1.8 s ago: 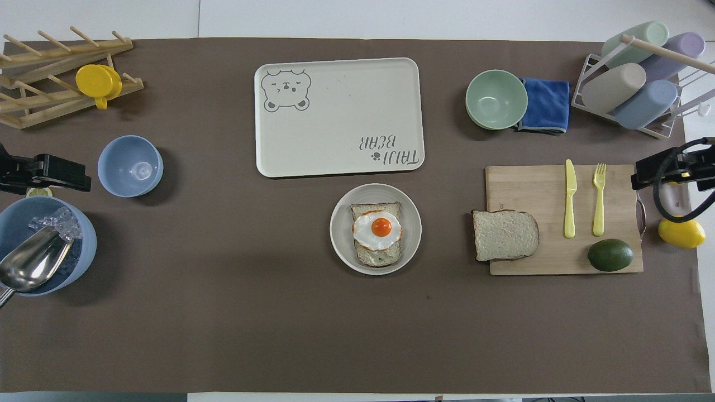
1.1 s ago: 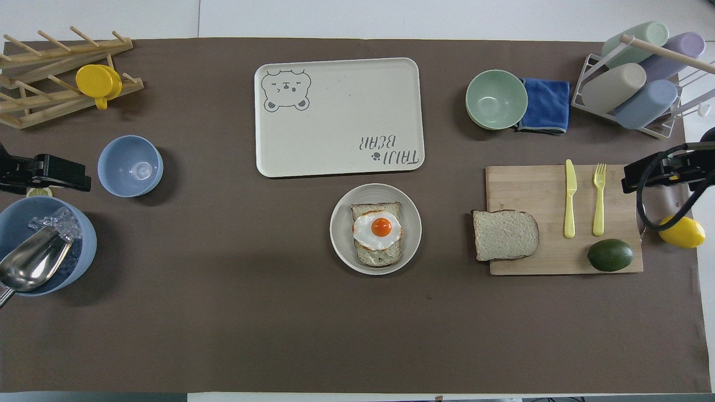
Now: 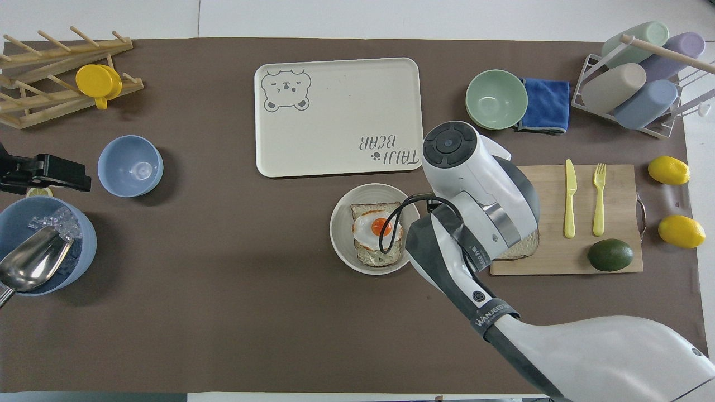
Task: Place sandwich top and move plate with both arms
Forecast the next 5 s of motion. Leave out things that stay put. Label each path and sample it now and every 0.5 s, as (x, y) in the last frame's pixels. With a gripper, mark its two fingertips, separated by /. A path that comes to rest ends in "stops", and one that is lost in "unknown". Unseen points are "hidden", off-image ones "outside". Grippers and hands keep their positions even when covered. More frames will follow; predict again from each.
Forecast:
plain bread slice: (505, 234) (505, 234) (505, 234) (505, 234) (505, 234) (461, 228) (411, 228) (381, 229) stops
robot's right gripper: (495, 216)/(454, 220) (497, 224)/(457, 230) (502, 228)/(464, 234) (500, 233)/(472, 237) (496, 236)/(490, 237) (476, 228)/(472, 229) (409, 232)/(405, 233) (394, 231)/(390, 233) (385, 231)/(380, 232) (377, 231)/(373, 232) (373, 227)/(367, 229)

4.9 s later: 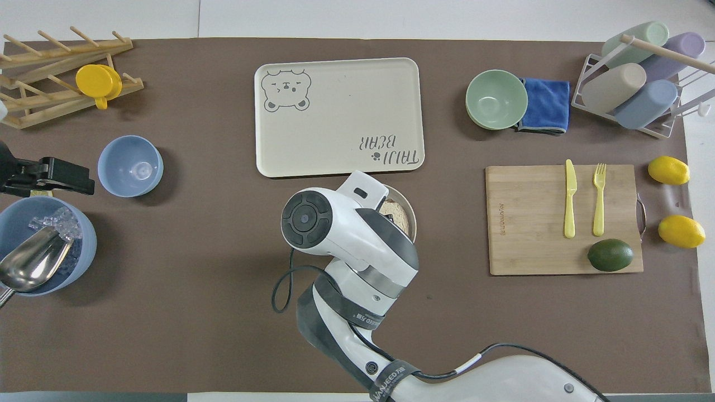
plain bread slice: (377, 227) (377, 226) (378, 226) (378, 226) (378, 226) (378, 226) (378, 226) (377, 229) (375, 235) (360, 212) (336, 159)
round white plate: (371, 228) (369, 228) (369, 228) (369, 228) (369, 228) (369, 228) (369, 228) (369, 229) (366, 229) (351, 208) (329, 157)
bread slice with fried egg: (372, 232) hidden hidden (370, 232) (370, 232) (370, 232) (370, 232) (370, 233) (368, 234) (353, 213) (330, 163)
robot's left gripper: (87, 186)/(26, 189) (91, 190)/(30, 193) (119, 186)/(66, 192) (234, 196)/(193, 200) (331, 210)/(296, 212) (340, 210)/(306, 213) (341, 226)/(309, 224) (335, 228)/(319, 227) (328, 228)/(326, 228) (309, 211)/(308, 211) (276, 154)/(275, 155)
robot's right gripper: (374, 228)/(369, 229) (368, 225)/(336, 231) (424, 191)/(376, 190) (583, 187)/(527, 179) (650, 197)/(590, 198) (656, 201)/(595, 203) (662, 203)/(602, 205) (670, 198)/(610, 198) (701, 196)/(644, 192) (698, 191)/(640, 188) (685, 187)/(622, 190)

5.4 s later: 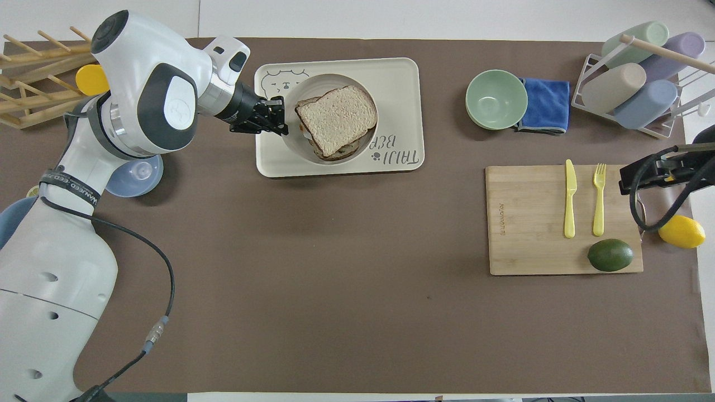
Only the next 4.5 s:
robot's left gripper: (285, 127)/(284, 128) (297, 119)/(296, 120) (298, 124)/(294, 126) (288, 109)/(257, 123) (215, 83)/(179, 102) (168, 101)/(122, 116) (98, 133)/(43, 145) (62, 195)/(1, 200) (75, 181)/(13, 184) (80, 188)/(18, 190)

